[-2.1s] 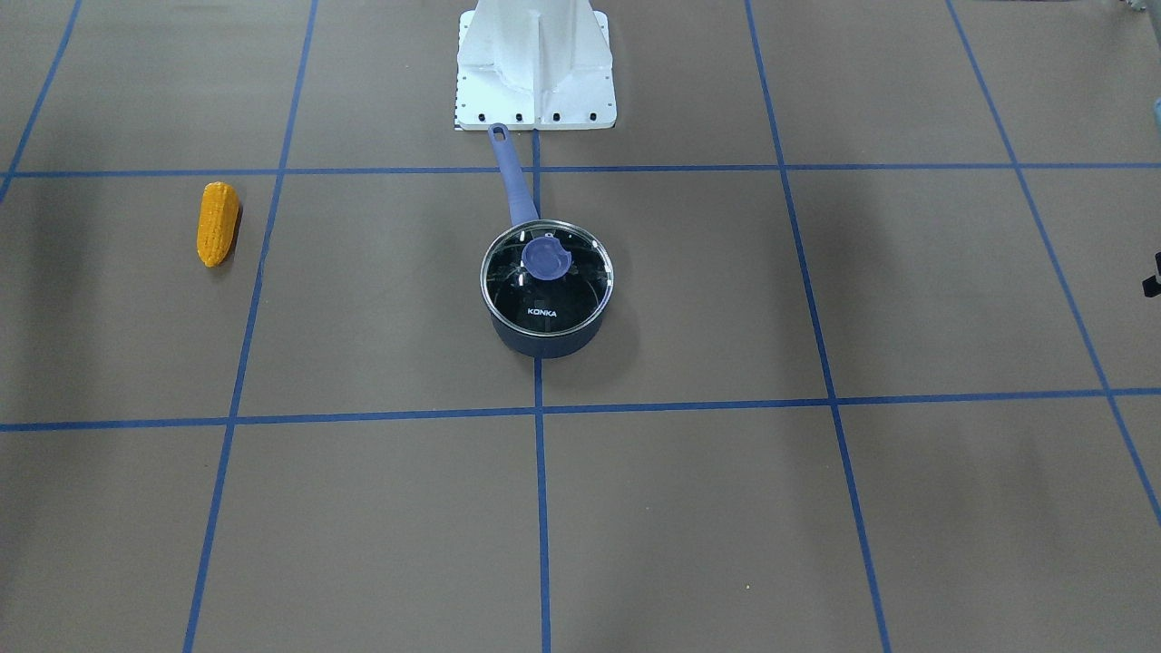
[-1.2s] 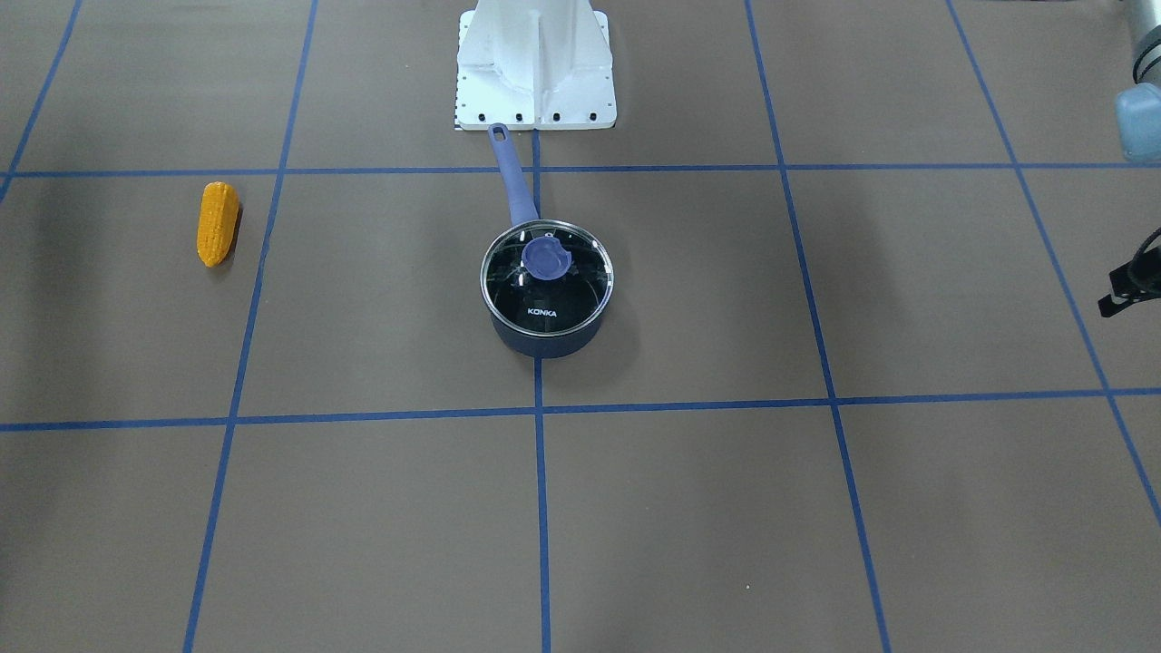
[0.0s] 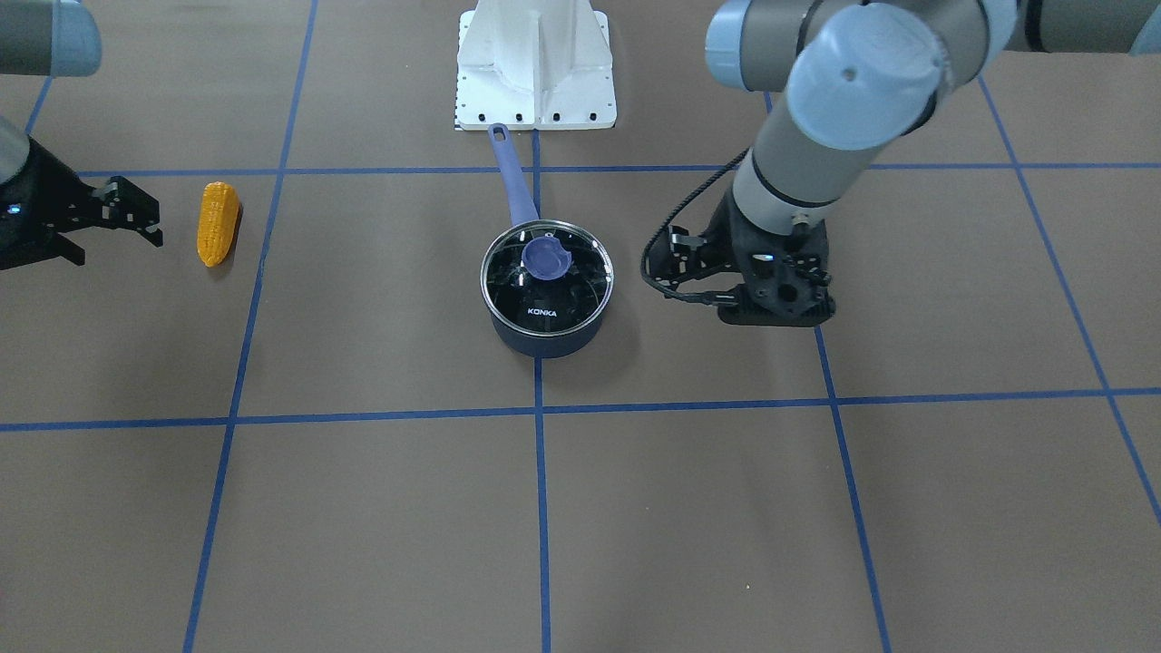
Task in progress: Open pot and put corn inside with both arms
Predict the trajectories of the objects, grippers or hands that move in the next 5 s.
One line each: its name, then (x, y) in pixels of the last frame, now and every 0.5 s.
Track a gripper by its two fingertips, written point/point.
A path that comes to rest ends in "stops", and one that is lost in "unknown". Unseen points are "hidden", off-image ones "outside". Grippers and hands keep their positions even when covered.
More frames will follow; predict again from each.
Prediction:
yellow corn cob: (218, 223) (218, 223) (218, 223) (218, 223) (218, 223) (218, 223) (218, 223) (219, 223) (220, 223) (270, 229) (333, 236)
glass lid with blue knob: (546, 276) (546, 276) (546, 276) (546, 276) (546, 276) (546, 276) (592, 283) (638, 290) (684, 297) (758, 305) (830, 313)
robot's left gripper: (752, 292)/(673, 288) (639, 276)/(563, 271) (599, 263)/(527, 253) (588, 265)/(519, 255) (579, 271)/(518, 262) (572, 269)/(522, 262) (569, 266)/(521, 258) (602, 268)/(551, 258) (717, 284)/(663, 272) (808, 296)/(756, 280) (861, 307)/(812, 288)
robot's right gripper: (157, 241)/(84, 259) (216, 225)/(148, 240) (229, 209)/(164, 224) (235, 203)/(172, 218) (240, 198)/(177, 214) (242, 192)/(180, 207) (244, 190)/(185, 205) (243, 194)/(194, 207) (237, 199)/(210, 206) (272, 205)/(243, 213) (353, 194)/(321, 202)

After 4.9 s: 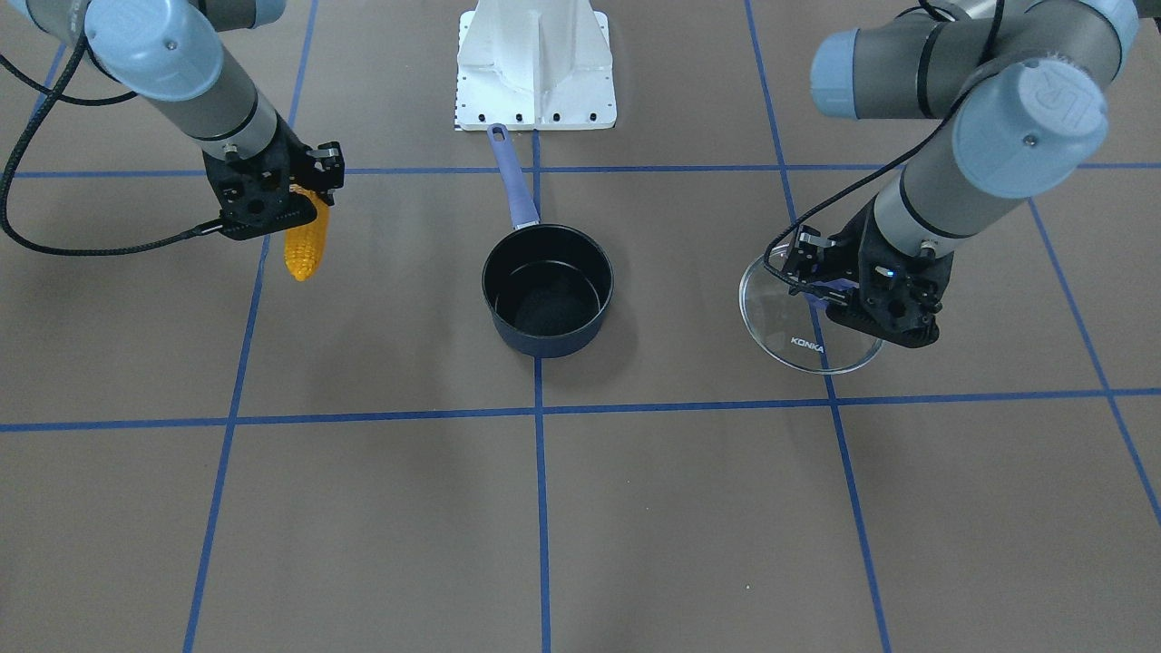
yellow corn cob: (307, 234) (396, 242) (468, 257) (502, 272) (535, 287) (550, 294) stops
glass lid with blue knob: (811, 310) (875, 321) (914, 328) (923, 327) (932, 325) (931, 325) (922, 326) (916, 328) (914, 332) stops
robot's left gripper: (847, 304)/(797, 286) (910, 320)/(861, 299) (953, 337)/(906, 316) (960, 344)/(915, 323) (971, 333)/(927, 314) (958, 320)/(917, 302) (950, 326)/(911, 307) (952, 327)/(907, 305) (975, 332)/(916, 302) (1123, 340)/(1051, 313) outside/(1129, 298)
robot's right gripper: (332, 199)/(301, 207) (410, 196)/(378, 205) (500, 220)/(470, 231) (542, 222)/(513, 234) (563, 210)/(502, 237) (539, 232)/(471, 261) (519, 246)/(451, 275) (506, 251)/(440, 282) (480, 268)/(412, 302) (335, 328)/(254, 354) (86, 355)/outside

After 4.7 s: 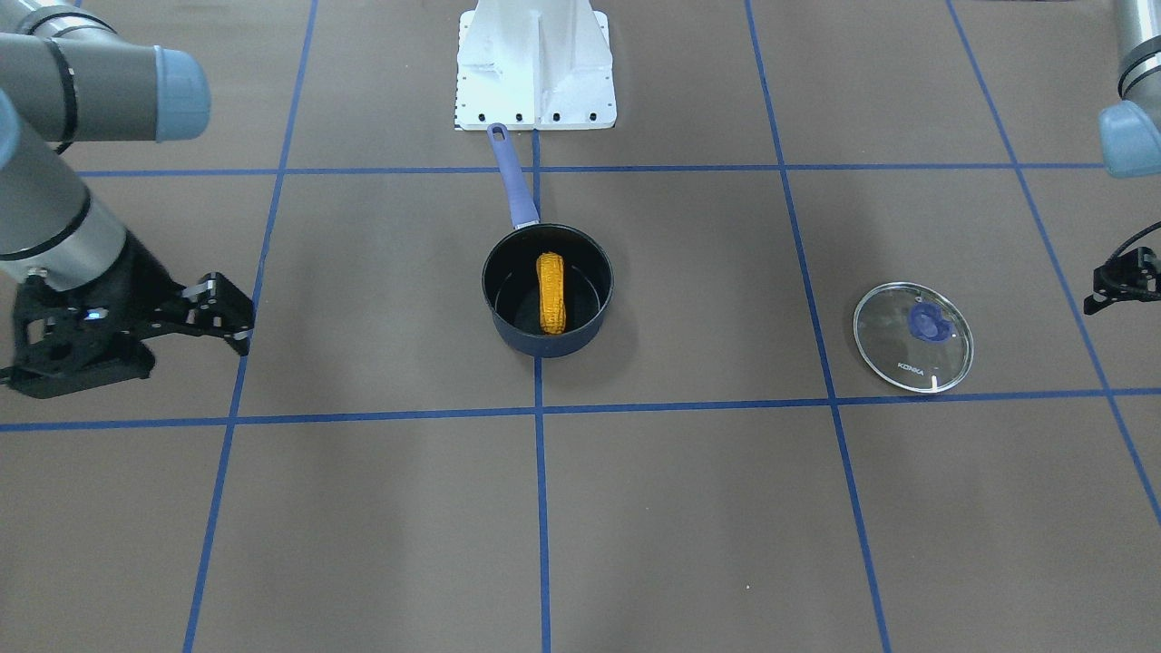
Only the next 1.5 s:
robot's left gripper: outside/(1090, 309) outside/(1152, 287) outside outside
robot's right gripper: (245, 347)/(155, 368) outside outside outside

